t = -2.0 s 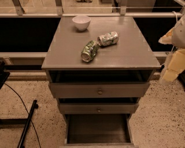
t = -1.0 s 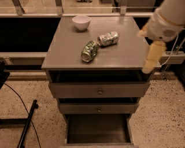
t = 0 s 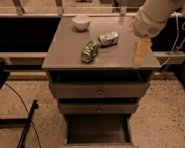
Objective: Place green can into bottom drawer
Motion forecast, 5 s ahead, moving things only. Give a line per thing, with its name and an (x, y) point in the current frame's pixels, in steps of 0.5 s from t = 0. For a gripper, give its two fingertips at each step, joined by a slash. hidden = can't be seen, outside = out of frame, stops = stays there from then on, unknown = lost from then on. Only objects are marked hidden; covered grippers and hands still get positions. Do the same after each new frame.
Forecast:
green can: (90, 51) (90, 51) (90, 51) (90, 51) (90, 51) (91, 52) (93, 53) (92, 52) (95, 53) (117, 57) (143, 71)
robot gripper: (125, 30)/(136, 67) (105, 29)/(122, 61) (91, 31)/(114, 58) (82, 34)/(109, 57) (77, 39)/(106, 58) (80, 48)/(101, 59) (85, 53)/(98, 61) (83, 52)/(97, 60) (86, 52)/(99, 61) (108, 53)/(117, 66) (133, 64)/(136, 81)

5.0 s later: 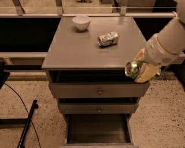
green can: (143, 71) (144, 93) (146, 98) (138, 100) (134, 104) (131, 112) (128, 123) (125, 122) (122, 121) (113, 125) (110, 127)
robot gripper: (133, 64)/(136, 81) (136, 84)/(136, 100) (139, 89)/(137, 103) (134, 91)/(129, 104) (132, 96)/(126, 108) (130, 104)/(124, 116) (128, 114)/(123, 126) (124, 114)/(119, 125) (120, 113)/(116, 125) (112, 118)/(108, 129) (109, 121)/(105, 132)

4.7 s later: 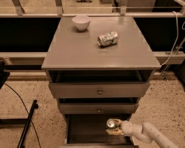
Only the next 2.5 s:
green can: (111, 126) (109, 128) (106, 129) (104, 131) (103, 131) (103, 131)
robot gripper: (110, 120)/(106, 131) (108, 121)/(104, 132) (106, 123)/(102, 133) (104, 124)/(100, 134) (102, 124)/(100, 136) (101, 124)/(100, 136)

